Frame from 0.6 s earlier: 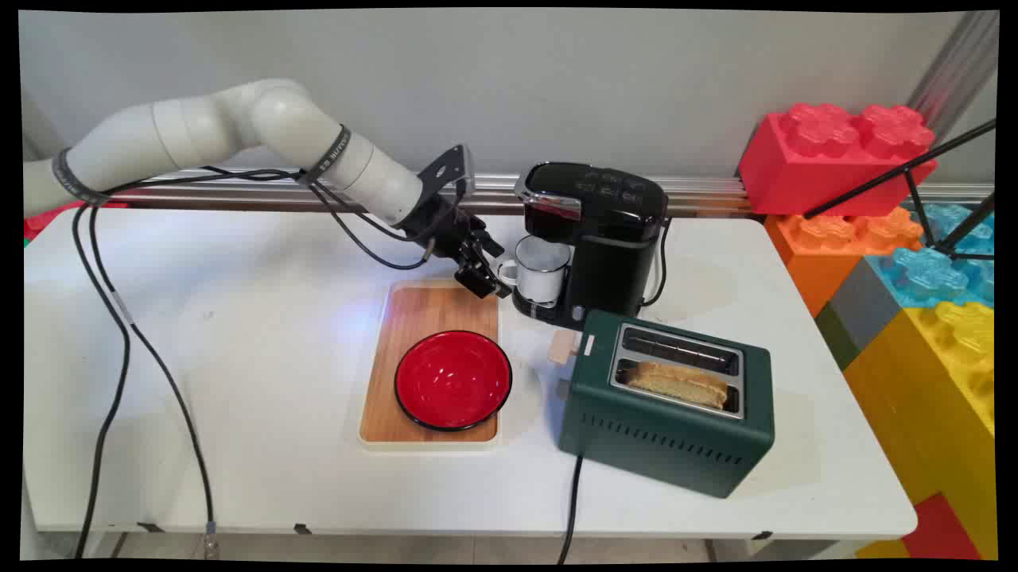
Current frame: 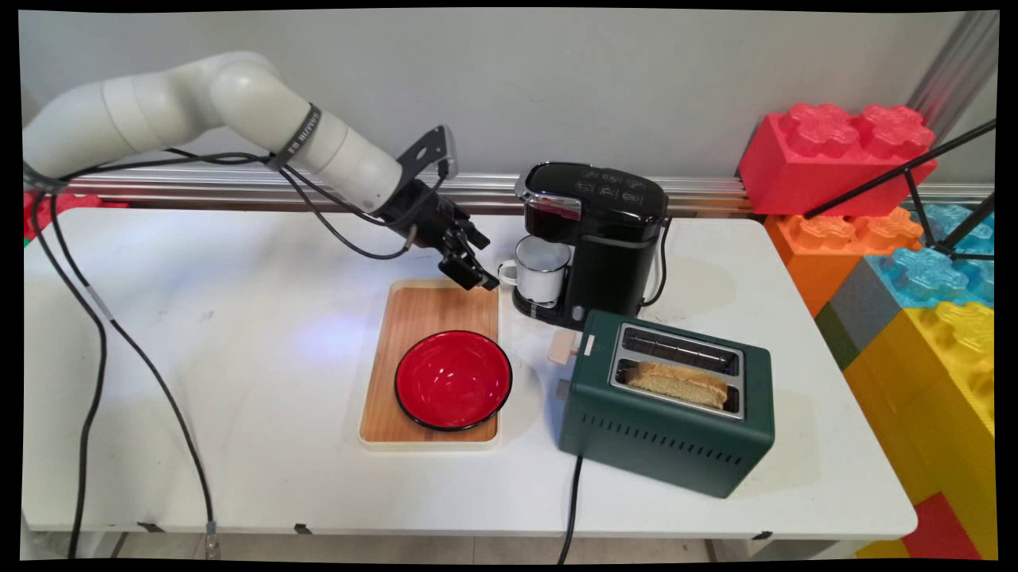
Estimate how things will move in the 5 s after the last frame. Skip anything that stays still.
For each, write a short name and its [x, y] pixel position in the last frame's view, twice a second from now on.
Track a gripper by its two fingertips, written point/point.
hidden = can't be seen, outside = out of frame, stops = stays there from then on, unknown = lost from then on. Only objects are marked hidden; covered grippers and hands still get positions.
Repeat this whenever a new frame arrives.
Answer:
black robot gripper: [495, 286]/[487, 243] [495, 301]/[499, 251] [496, 316]/[512, 260] [504, 327]/[527, 268] [517, 320]/[528, 305] [523, 320]/[530, 313] [534, 324]/[540, 318] [549, 330]/[555, 324] [556, 337]/[562, 331] [559, 347]/[566, 340] [558, 357]/[565, 350]

